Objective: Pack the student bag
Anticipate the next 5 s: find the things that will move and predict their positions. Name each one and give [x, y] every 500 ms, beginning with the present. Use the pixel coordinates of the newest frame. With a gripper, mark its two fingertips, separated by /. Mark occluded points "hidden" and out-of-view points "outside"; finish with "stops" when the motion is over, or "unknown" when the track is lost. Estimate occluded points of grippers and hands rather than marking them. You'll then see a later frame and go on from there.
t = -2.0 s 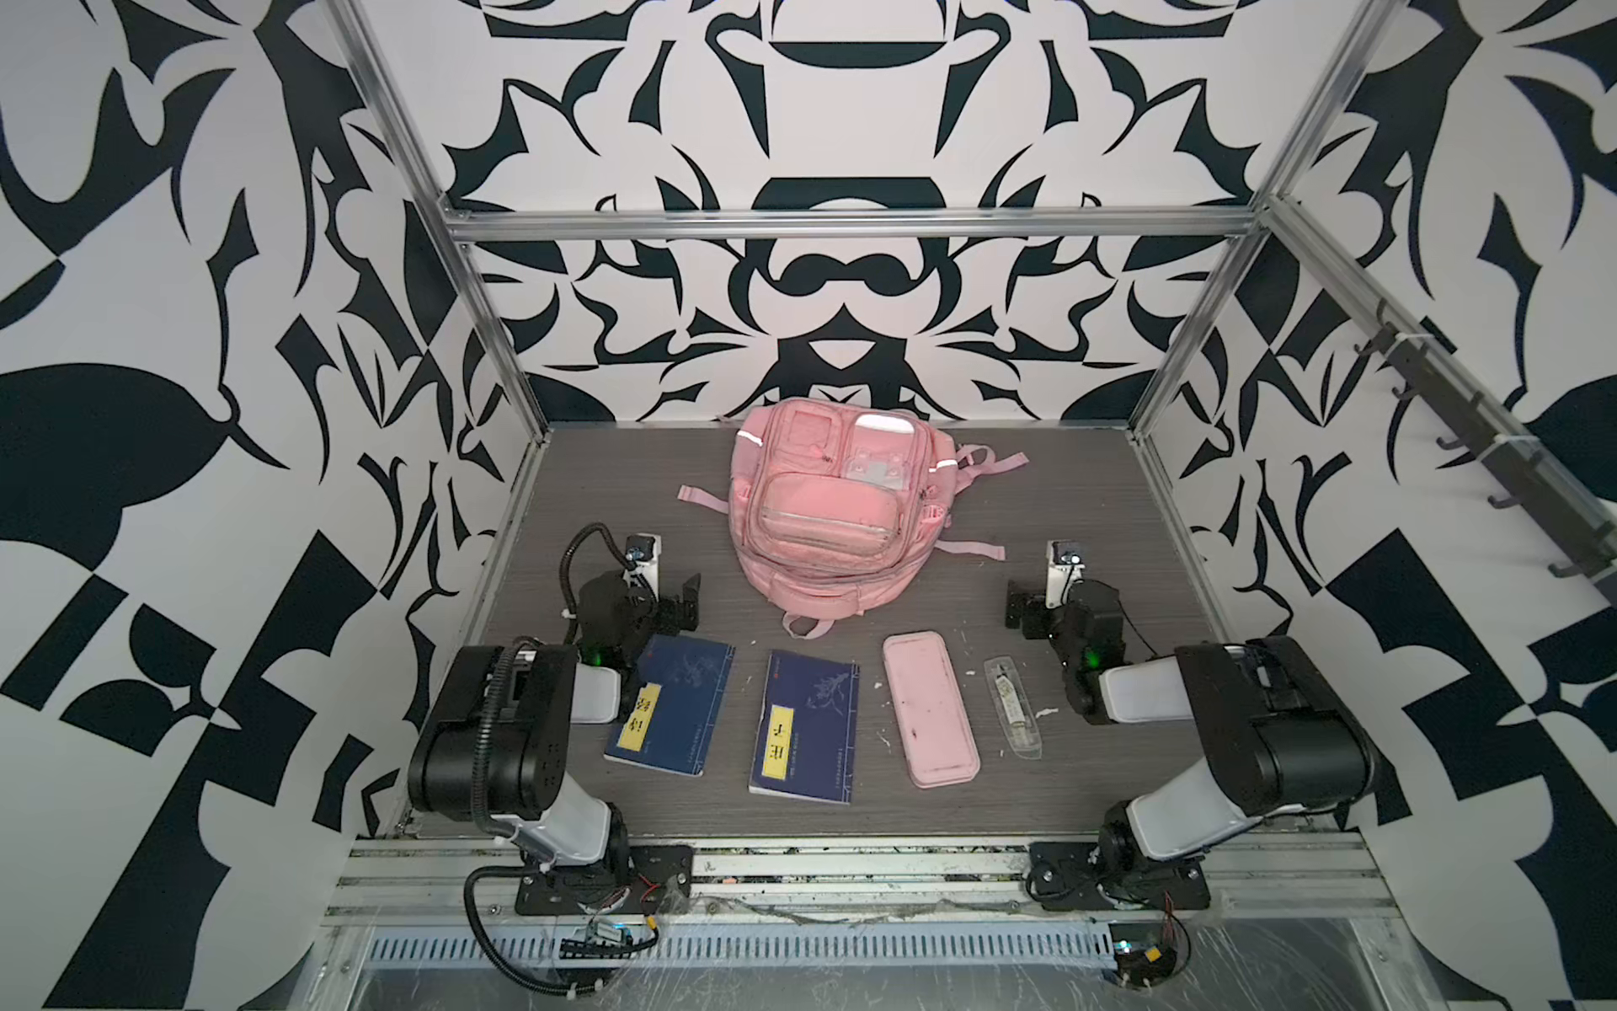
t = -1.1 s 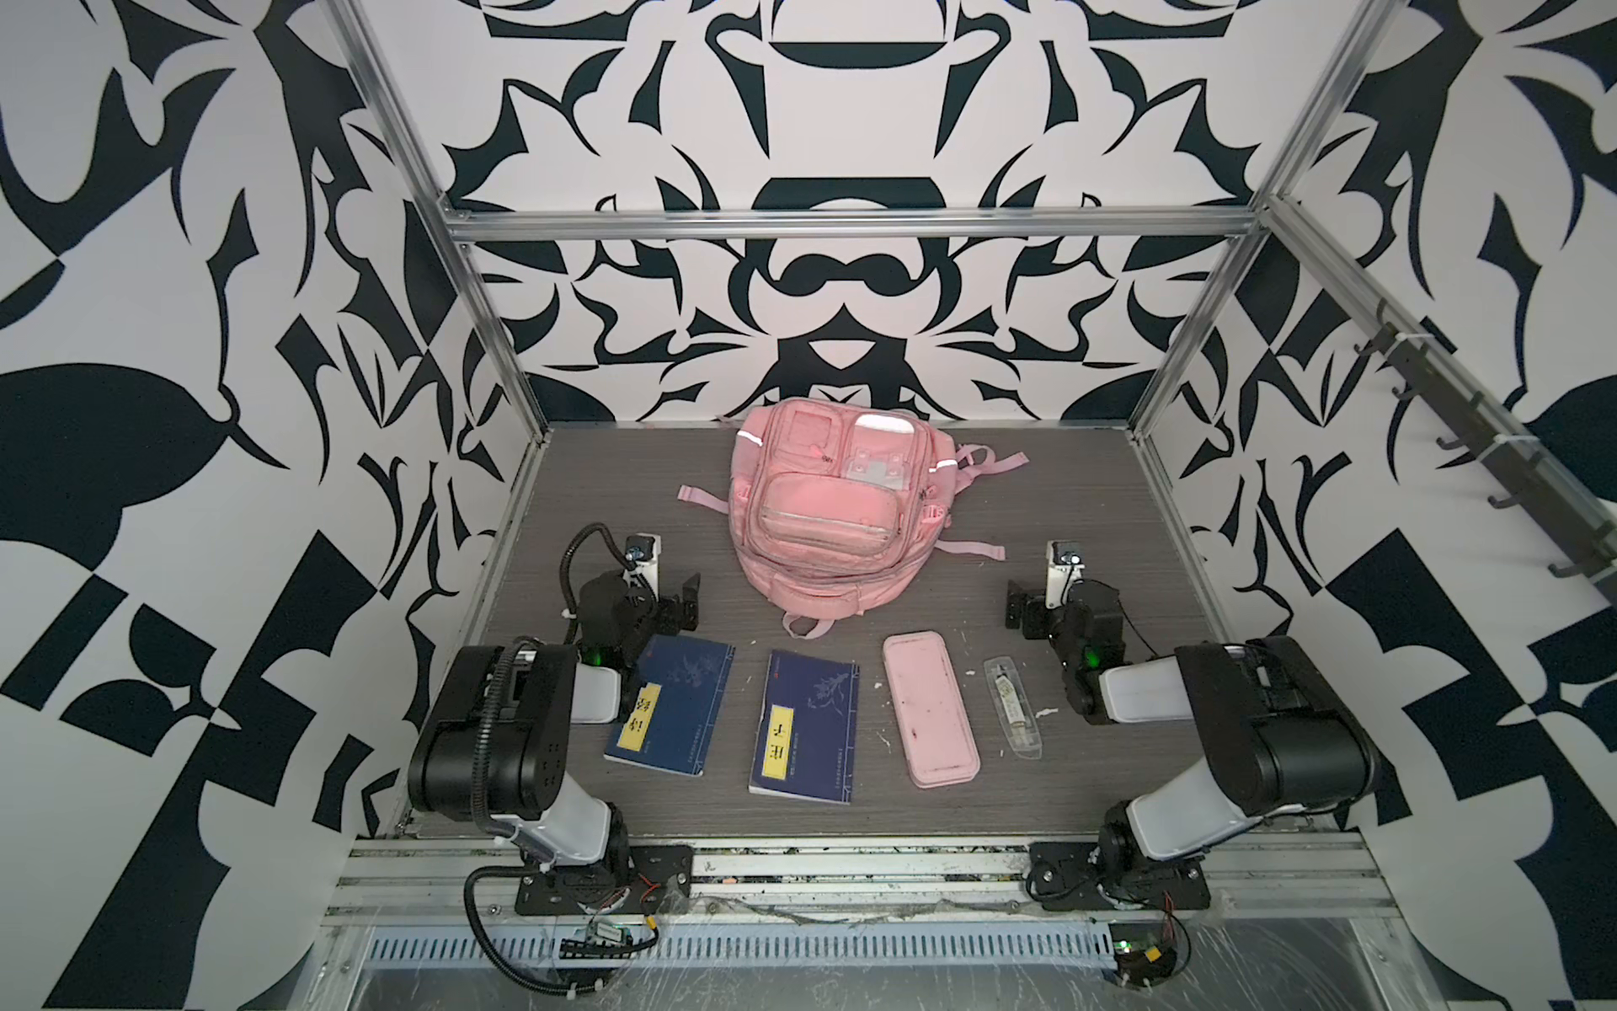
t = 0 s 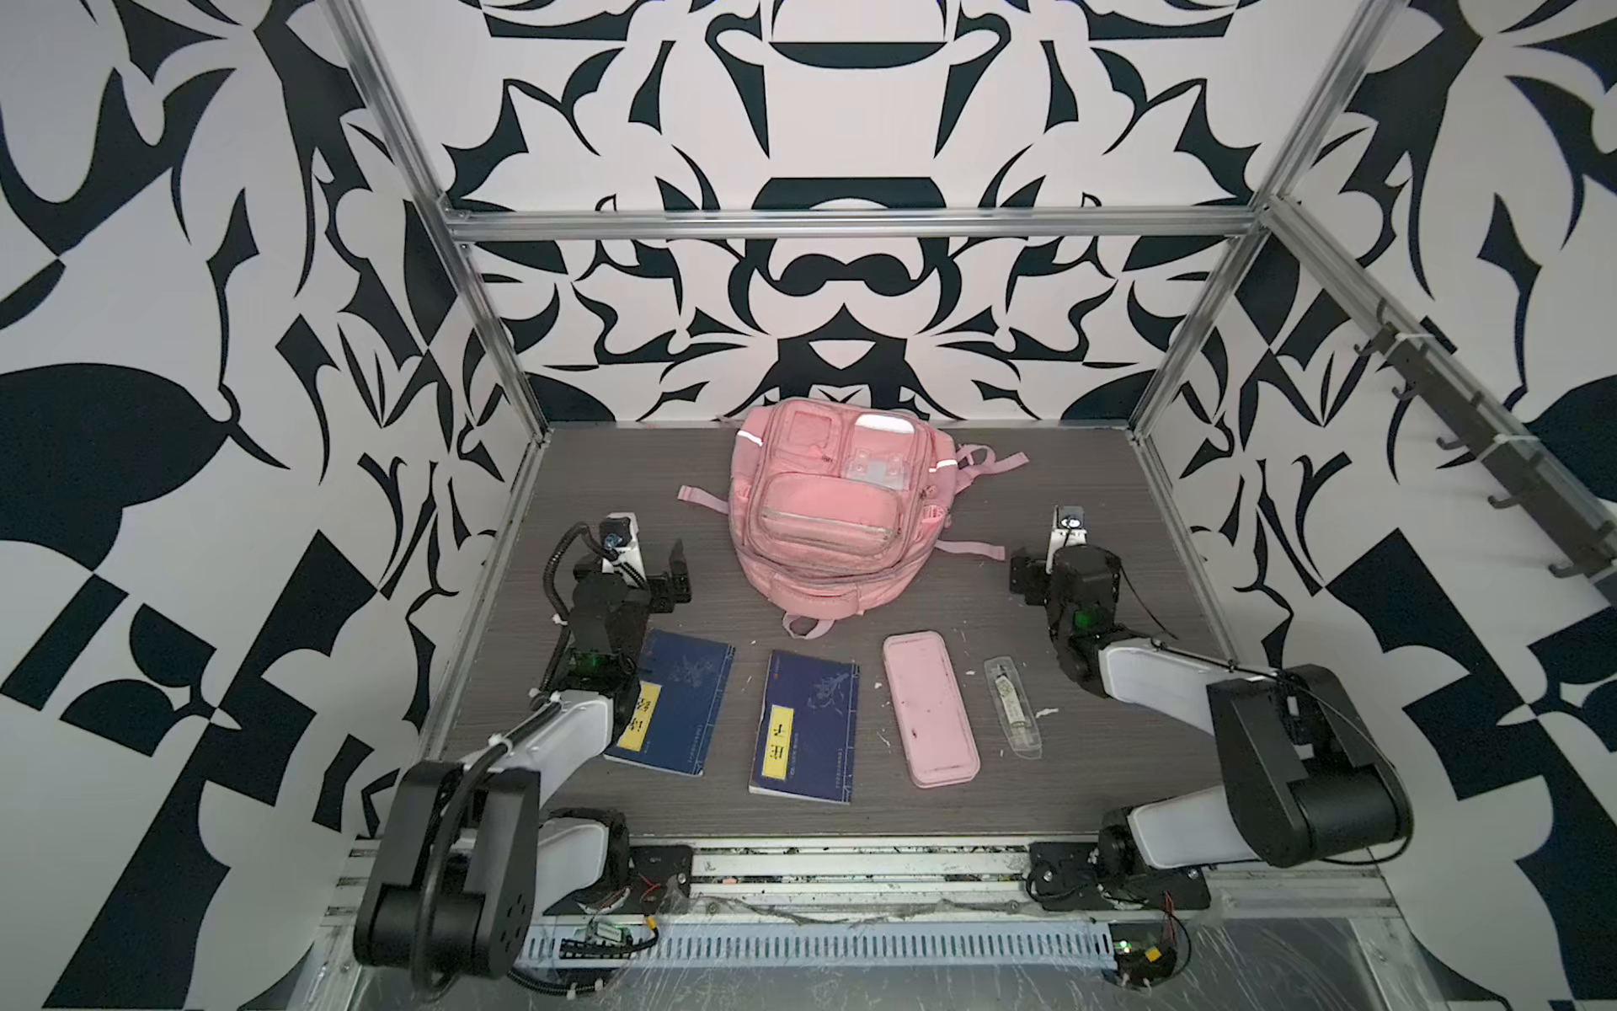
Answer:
robot's left gripper: [610, 546]/[675, 543] [628, 514]/[682, 485] [745, 584]/[777, 549] [766, 598]/[790, 568] [763, 581]/[780, 559] [730, 561]/[748, 537] [718, 535]/[747, 505] [768, 541]/[795, 514] [807, 557]/[828, 532] [816, 562]/[832, 541] [823, 558]/[826, 553]
robot's right gripper: [1025, 552]/[1091, 555] [1029, 497]/[1096, 514] [945, 533]/[996, 550] [906, 518]/[937, 538] [902, 537]/[912, 543] [852, 561]/[873, 570] [865, 560]/[901, 561] [919, 596]/[951, 591] [924, 575]/[954, 572] [926, 549]/[953, 560] [914, 536]/[932, 548]

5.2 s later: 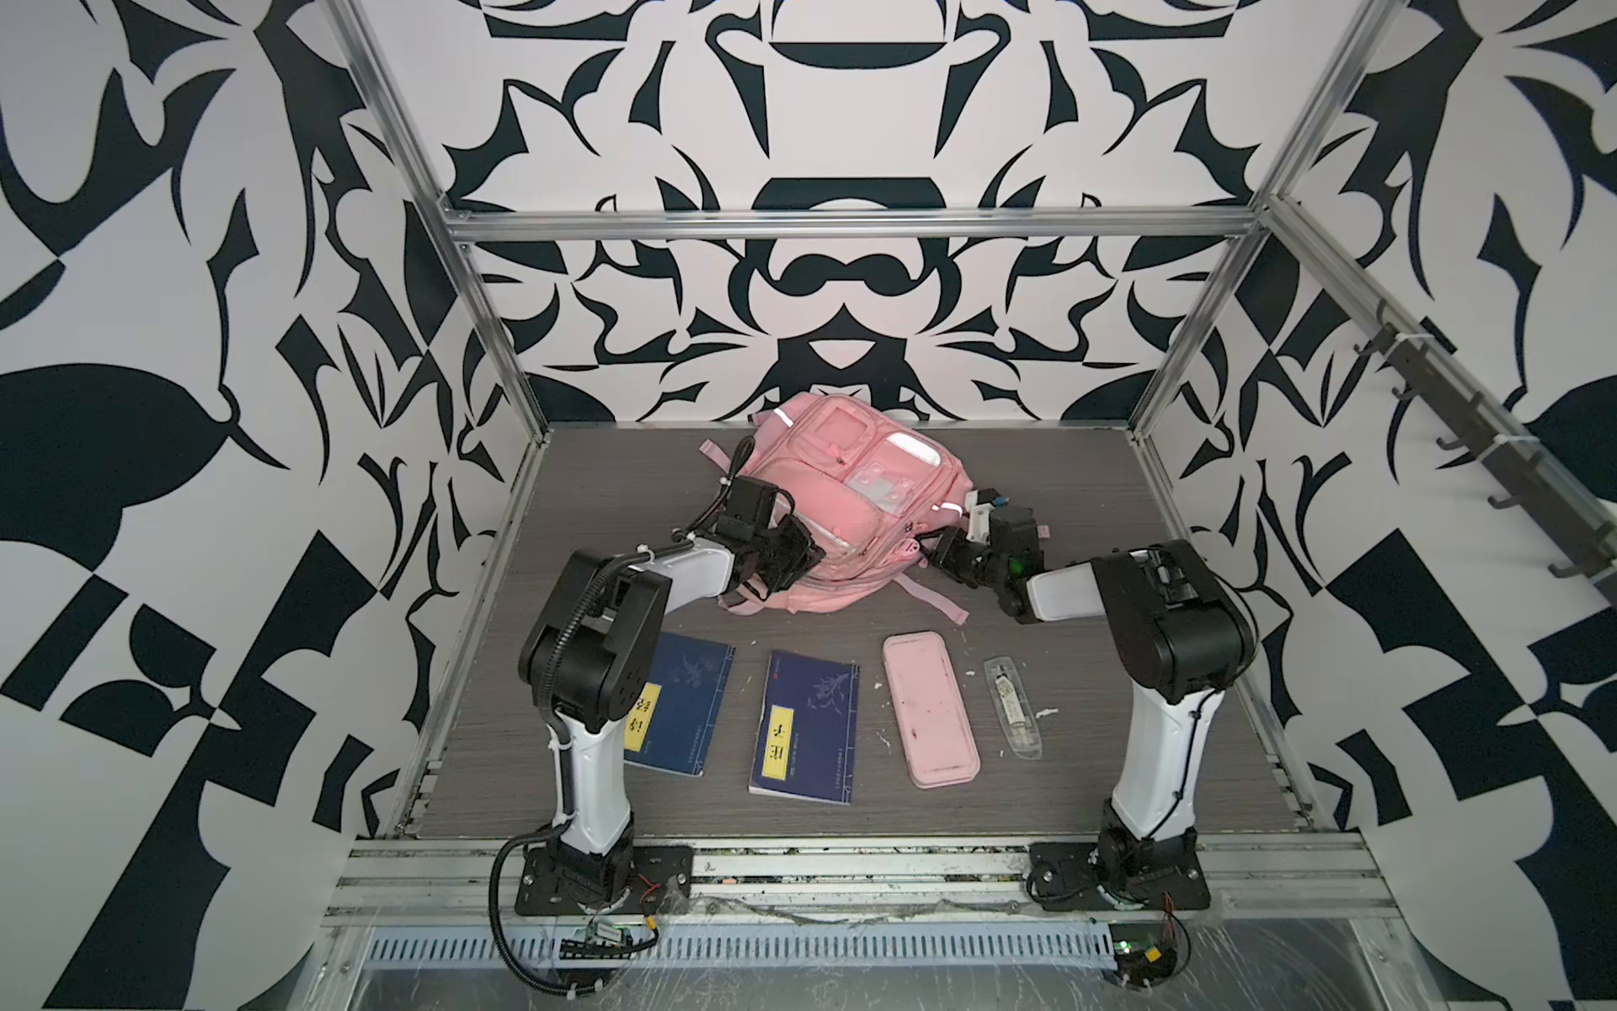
robot's left gripper: [821, 554]/[822, 552] [815, 528]/[816, 527] [811, 496]/[812, 495] [813, 483]/[814, 482] stops
robot's right gripper: [915, 539]/[926, 547] [908, 551]/[919, 560] [908, 542]/[926, 547] [898, 564]/[916, 564] [896, 558]/[909, 556] [896, 560]/[904, 558] [894, 561]/[900, 560] [889, 569]/[895, 568] [892, 568]/[894, 568] [864, 578]/[865, 578] [788, 582]/[789, 582]

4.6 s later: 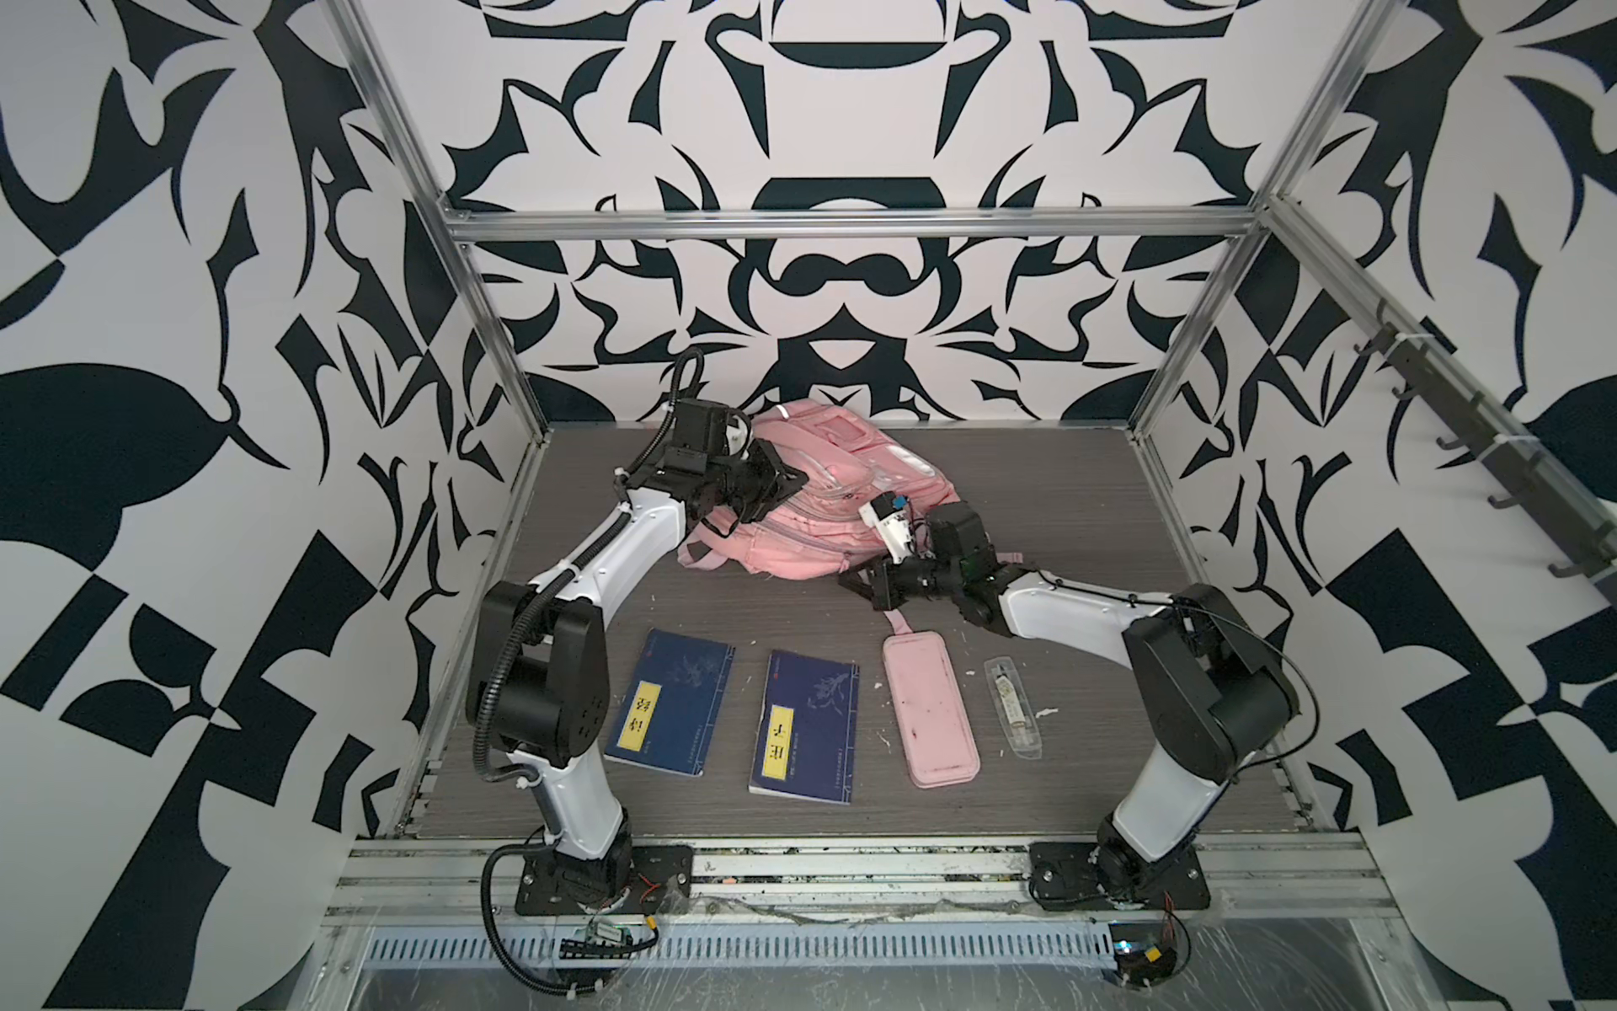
pink backpack: [821, 493] [829, 495] [840, 505] [847, 511] [847, 512] [845, 513] [846, 513] [858, 517] [859, 520] [852, 521] [839, 521]
robot's left gripper: [804, 479]/[805, 477] [806, 486]/[807, 484] [772, 489]/[799, 474] [767, 522]/[795, 513] [758, 523]/[785, 515] [763, 519]/[783, 511] [758, 530]/[779, 522] [780, 525]/[781, 524] [778, 514]/[780, 513] [765, 514]/[766, 513] [762, 516]/[763, 515]
robot's right gripper: [840, 580]/[841, 579] [792, 585]/[793, 585] [869, 593]/[870, 593] [889, 606]/[890, 606] [885, 615]/[887, 615] [870, 621]/[871, 621] [865, 622]/[866, 621] [831, 630]/[833, 630] [772, 610]/[773, 609] [751, 603]/[768, 600] [873, 599]/[911, 604]

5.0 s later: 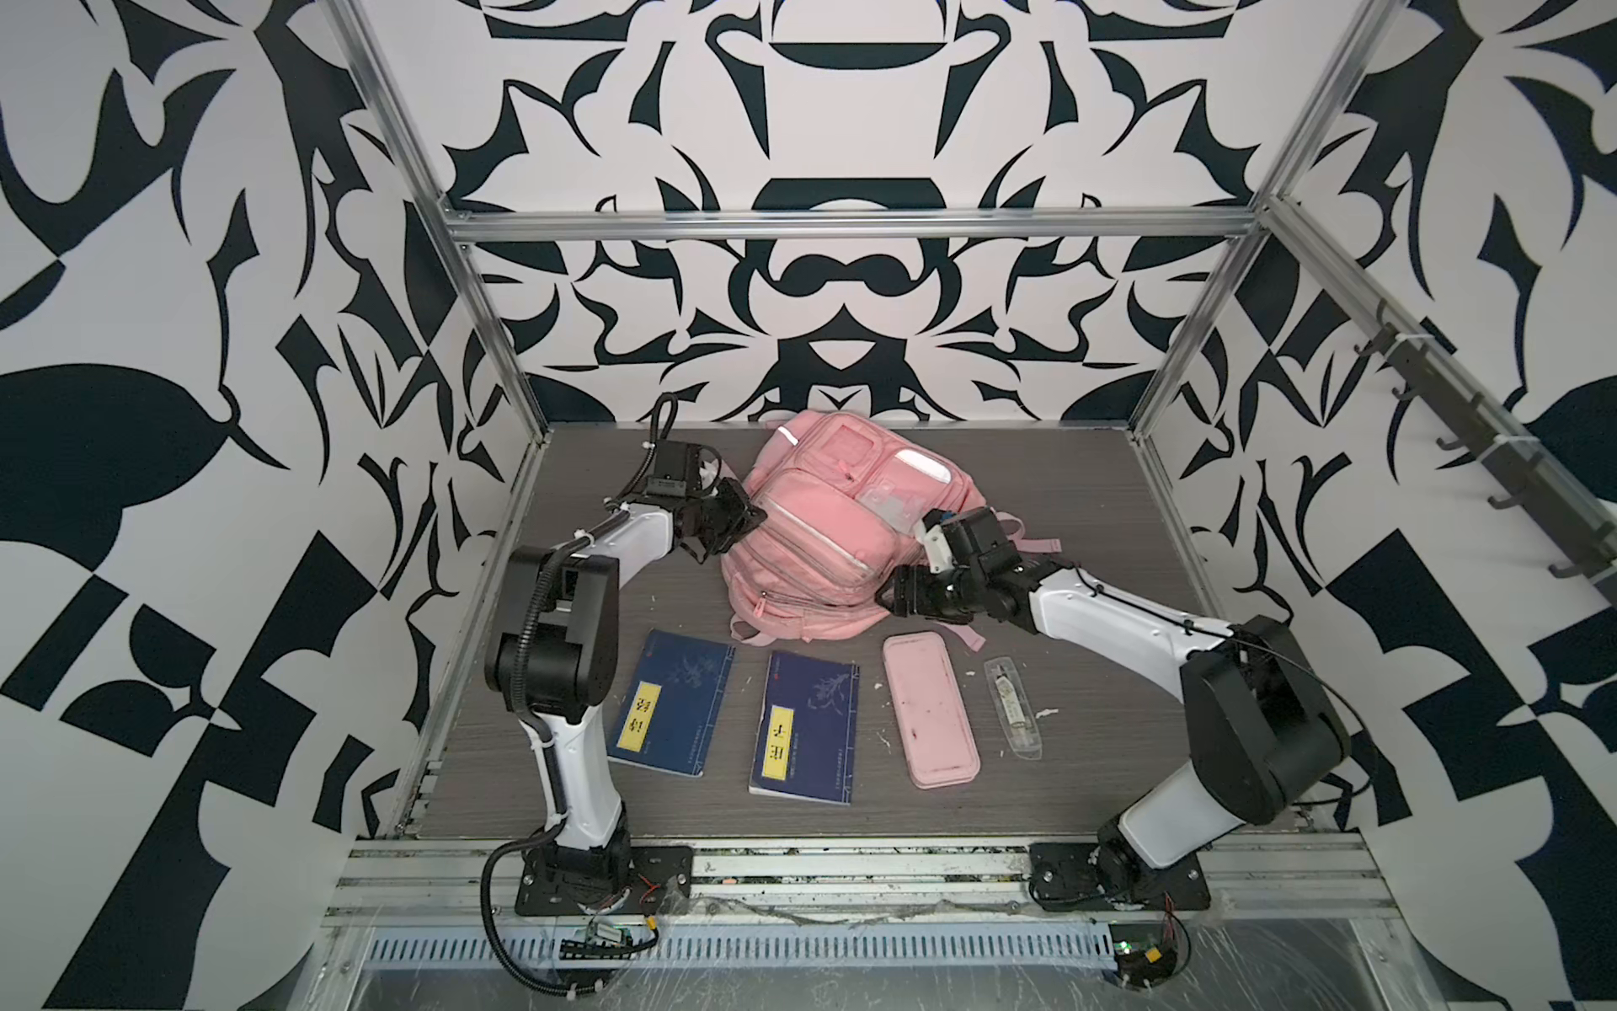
robot's left gripper: [762, 516]/[763, 515] [758, 520]/[759, 519] [764, 537]/[764, 536] [809, 549]/[810, 548] [816, 546]/[817, 545] [809, 549]/[810, 548] [805, 550]/[806, 549] [794, 553]/[794, 552] [803, 556]/[804, 555] stops
robot's right gripper: [873, 599]/[911, 604] [882, 564]/[916, 578] [873, 495]/[905, 507] [908, 508]/[945, 513] [892, 562]/[929, 563] [895, 560]/[932, 569] [894, 550]/[932, 563] [861, 499]/[895, 511] [857, 484]/[891, 491] [905, 529]/[945, 530] [849, 612]/[881, 605]

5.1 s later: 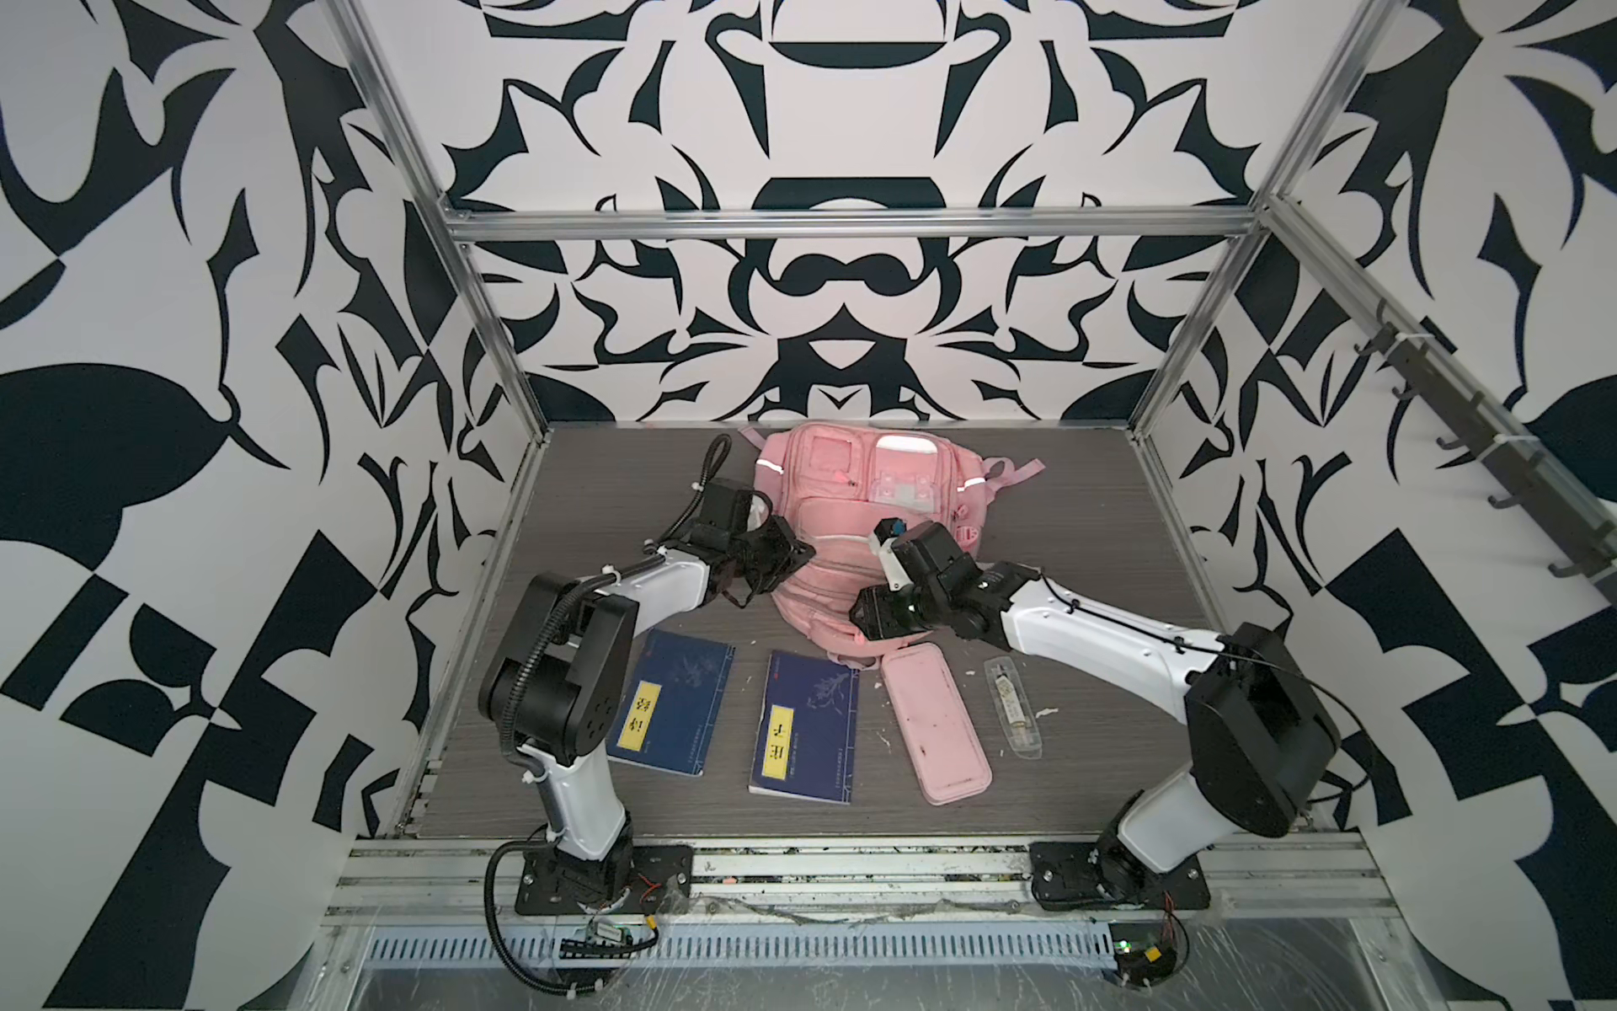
pink backpack: [869, 531] [869, 531] [869, 531] [869, 531] [869, 530] [868, 528] [867, 528] [869, 528] [869, 533] [849, 525] [828, 516]
robot's left gripper: [814, 554]/[815, 553] [812, 553]/[813, 552] [812, 553]/[813, 552] [812, 552]/[813, 551] [808, 548]/[808, 547] [788, 559]/[804, 542] [776, 500]/[799, 491] [798, 522]/[815, 517] [799, 527]/[800, 526] [750, 528]/[750, 527] [756, 517]/[757, 516]
robot's right gripper: [852, 615]/[882, 609] [852, 619]/[872, 617] [852, 631]/[865, 630] [850, 635]/[853, 635] [829, 640]/[831, 640] [805, 624]/[806, 624] [823, 624]/[825, 624] [824, 626]/[825, 626] [826, 627]/[827, 627] [813, 622]/[814, 622] [752, 611]/[753, 611]

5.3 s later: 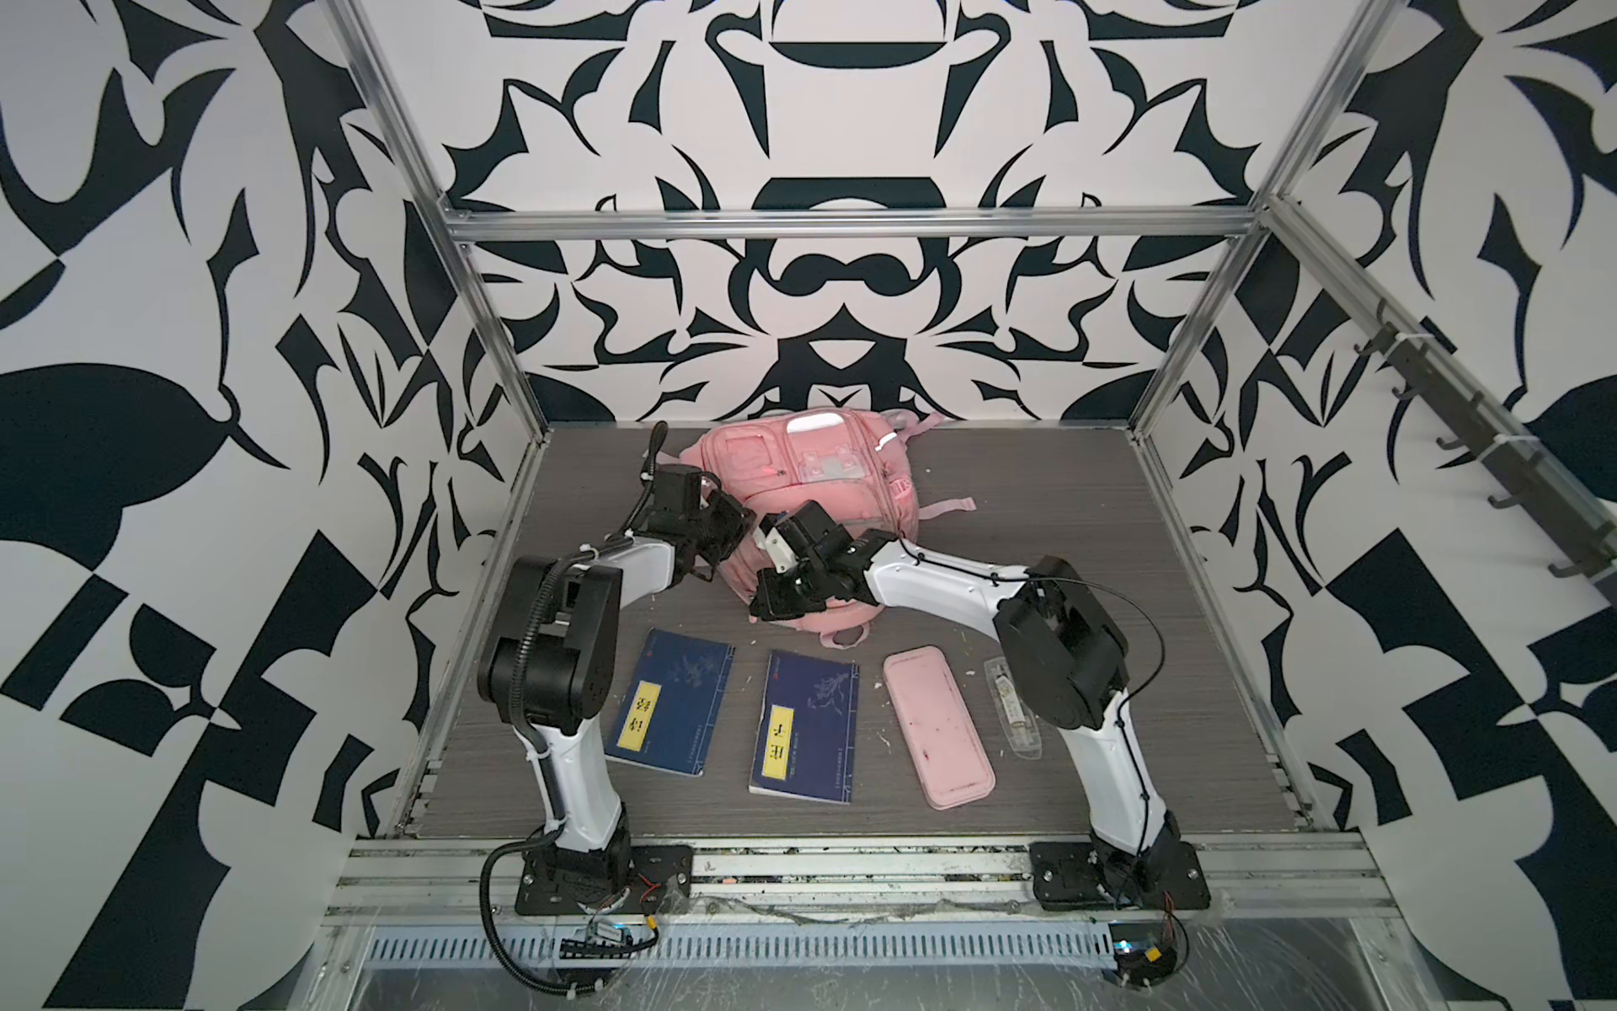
pink backpack: [816, 511] [836, 511] [856, 506] [862, 508] [845, 503] [829, 499] [822, 497] [818, 496] [814, 495] [822, 498] [829, 500]
robot's left gripper: [753, 519]/[756, 514] [756, 492]/[783, 473] [813, 531]/[840, 524] [832, 525]/[832, 525] [826, 520]/[827, 520] [801, 518]/[802, 517] [784, 519]/[785, 518] [780, 517]/[780, 516] [788, 512]/[788, 511] [803, 515]/[812, 496] [773, 533]/[793, 517]
robot's right gripper: [751, 609]/[752, 609] [835, 603]/[836, 603] [874, 607]/[875, 607] [872, 614]/[873, 614] [824, 623]/[826, 623] [783, 599]/[784, 599] [775, 594]/[777, 594] [760, 592]/[761, 592] [776, 599]/[777, 600] [825, 594]/[826, 594] [847, 602]/[848, 602]

